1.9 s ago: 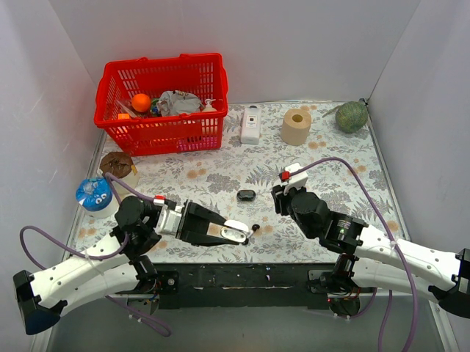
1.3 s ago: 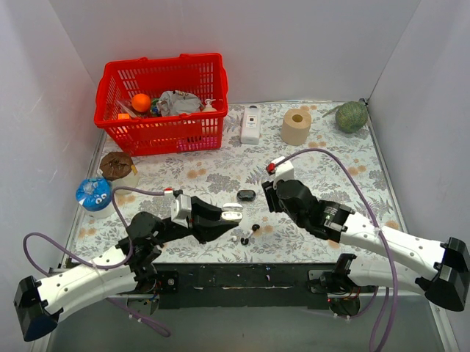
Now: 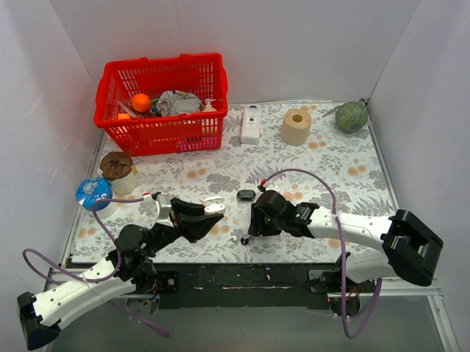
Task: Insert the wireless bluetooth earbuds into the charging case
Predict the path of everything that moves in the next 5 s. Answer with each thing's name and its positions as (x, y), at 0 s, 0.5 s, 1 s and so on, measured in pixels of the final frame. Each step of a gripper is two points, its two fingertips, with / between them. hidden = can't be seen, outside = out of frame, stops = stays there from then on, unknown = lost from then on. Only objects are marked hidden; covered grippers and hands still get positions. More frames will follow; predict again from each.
white charging case: (214, 205) (214, 205) (214, 205) (214, 205) (218, 202) (233, 187) (243, 176) stops
white earbud: hidden hidden hidden hidden hidden (265, 169) (260, 167) (246, 166) (240, 173) stops
robot's left gripper: (219, 207)/(223, 213) (219, 207)/(222, 213) (219, 207)/(222, 213) (219, 207)/(222, 213) (222, 205)/(225, 211) (235, 189)/(240, 196) (246, 176)/(250, 184) (250, 177)/(253, 185) stops
robot's right gripper: (249, 232)/(259, 231) (247, 233)/(257, 232) (247, 232)/(252, 231) (250, 231)/(252, 231) (255, 211)/(257, 211) (265, 173)/(267, 171) (261, 168)/(263, 166) (245, 164)/(247, 162) (239, 175)/(241, 173) (243, 175)/(245, 172) (241, 172)/(243, 170)

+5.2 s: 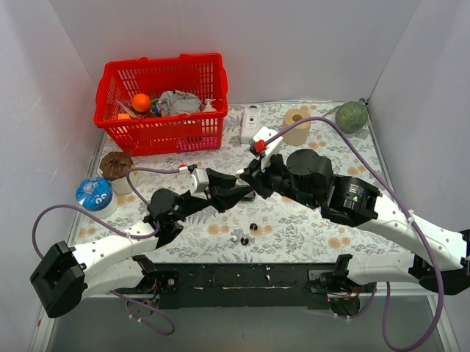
robot's right gripper: (241, 173)/(243, 171) (240, 175)/(242, 173) (238, 179)/(244, 172) (237, 178)/(248, 167) (244, 166)/(256, 155) (244, 167)/(244, 167) (240, 172)/(240, 172) (243, 172)/(249, 165) (232, 174)/(254, 158) stops

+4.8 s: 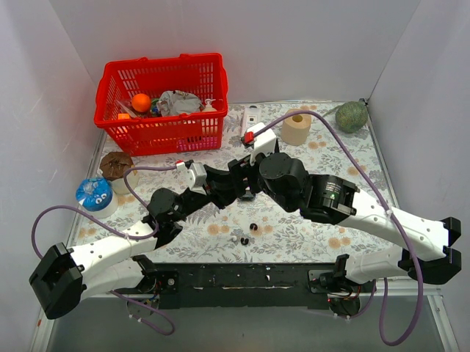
white charging case: hidden hidden (239, 170) (227, 173) (214, 179) (215, 190) (217, 200) stops
robot's left gripper: (246, 173)/(250, 180) (245, 172)/(249, 179) (244, 171)/(248, 178) (233, 174)/(238, 179) (215, 178)/(219, 183) (222, 200)/(225, 206) (222, 203)/(225, 209) stops
robot's right gripper: (231, 172)/(254, 158) (236, 172)/(260, 158) (241, 172)/(265, 159) (264, 166)/(288, 157) (268, 203)/(285, 196) (271, 239)/(271, 239) (269, 254)/(269, 254) (267, 254)/(267, 254) (265, 244)/(265, 244) (257, 239)/(270, 234) (257, 244)/(267, 241)

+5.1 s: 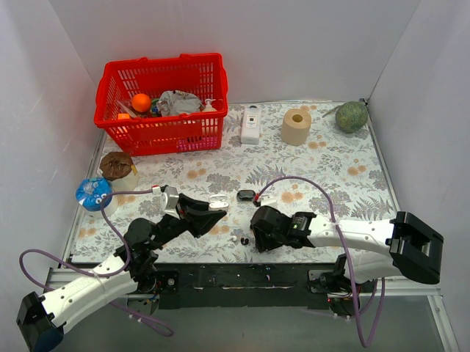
white charging case: (218, 202) (218, 202) (218, 202) (222, 196) (233, 181) (244, 166) (247, 161) stops
white earbud: hidden hidden hidden hidden hidden (258, 157) (254, 157) (248, 157) stops
robot's left gripper: (223, 205)/(226, 210) (223, 205)/(226, 210) (223, 205)/(226, 210) (223, 205)/(226, 210) (231, 188)/(235, 194) (249, 165)/(253, 172) (252, 163)/(256, 171) stops
robot's right gripper: (257, 246)/(267, 242) (257, 249)/(265, 246) (257, 248)/(260, 247) (262, 243)/(265, 242) (259, 186)/(262, 185) (260, 159)/(263, 157) (251, 156)/(254, 153) (243, 158)/(247, 155) (245, 157)/(248, 154) (244, 157)/(248, 154) (242, 161)/(250, 154)

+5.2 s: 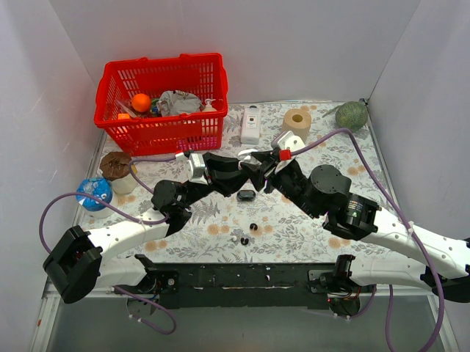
white charging case: (248, 158) (247, 158) (247, 157) (246, 157) (243, 158) (208, 173) (187, 185) (186, 189) stops
white earbud: (248, 160) (246, 160) (245, 159) (245, 159) (242, 162) (206, 178) (186, 190) (185, 193) stops
robot's left gripper: (253, 160)/(257, 168) (253, 159)/(256, 167) (252, 158)/(255, 166) (252, 158)/(255, 166) (251, 158)/(255, 166) (219, 170)/(223, 177) (190, 185)/(195, 192) (193, 188)/(197, 195) stops
robot's right gripper: (241, 162)/(251, 153) (244, 154)/(259, 143) (258, 145)/(258, 145) (249, 154)/(249, 154) (253, 153)/(253, 153) (249, 179)/(257, 174) (231, 230)/(235, 225) (234, 240)/(234, 240) (236, 240)/(236, 240) (239, 230)/(239, 230) (225, 227)/(233, 219)

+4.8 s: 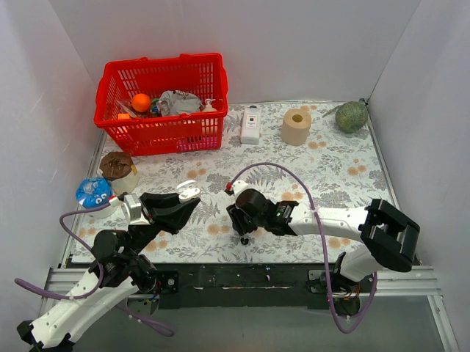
white charging case: (188, 191) (188, 191) (188, 191) (188, 191) (188, 190) (208, 176) (230, 164) stops
white earbud: (187, 195) (187, 195) (187, 195) (187, 195) (187, 194) (205, 181) (227, 169) stops
white earbud: (234, 238) (234, 238) hidden hidden hidden (242, 175) (245, 168) (241, 163) (238, 161) stops
robot's left gripper: (194, 190)/(199, 197) (194, 190)/(199, 197) (194, 190)/(199, 197) (194, 190)/(199, 197) (194, 190)/(199, 196) (219, 173)/(224, 180) (236, 164)/(239, 172) stops
robot's right gripper: (233, 227)/(241, 221) (231, 235)/(237, 227) (230, 239)/(236, 230) (231, 236)/(233, 233) (232, 216)/(235, 213) (248, 168)/(251, 164) (243, 170)/(246, 166) (241, 161)/(244, 158) (236, 162)/(239, 159) stops

